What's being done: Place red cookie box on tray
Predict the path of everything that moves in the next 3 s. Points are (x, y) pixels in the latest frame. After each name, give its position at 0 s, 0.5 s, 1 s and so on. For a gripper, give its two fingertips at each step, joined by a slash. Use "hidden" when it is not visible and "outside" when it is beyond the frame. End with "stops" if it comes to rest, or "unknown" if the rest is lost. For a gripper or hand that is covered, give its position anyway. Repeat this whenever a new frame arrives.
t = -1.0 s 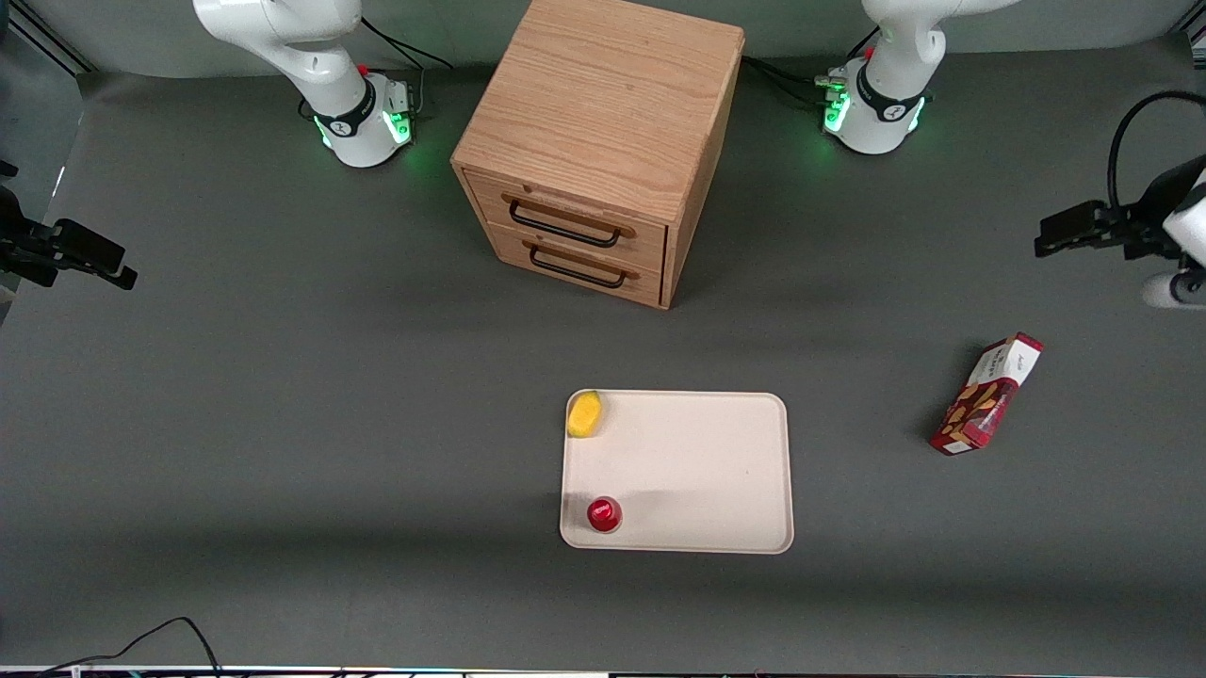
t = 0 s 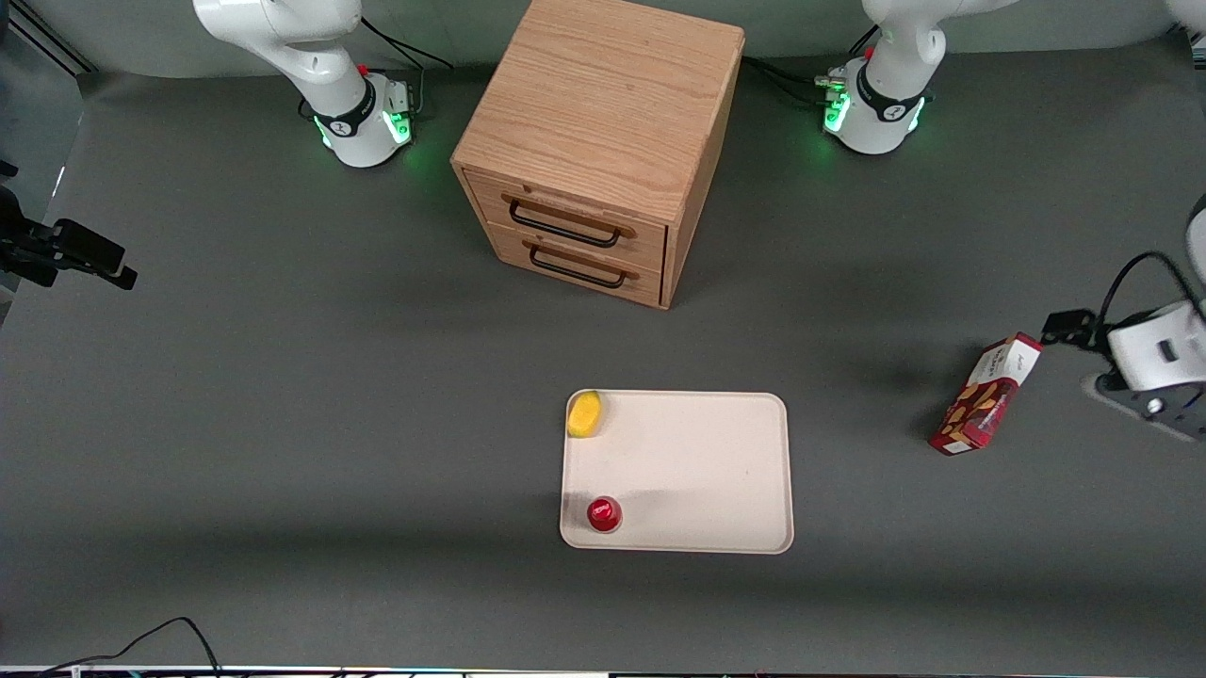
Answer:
red cookie box: (987, 394) (998, 391) (1009, 389) (943, 403) (813, 431) (774, 458) (769, 463)
right gripper: (1044, 339)/(1052, 318) (1035, 357)/(1043, 334) (1026, 374)/(1035, 351) (943, 395)/(952, 372) (799, 418)/(808, 399) (757, 448)/(765, 431) (836, 394)/(840, 376)

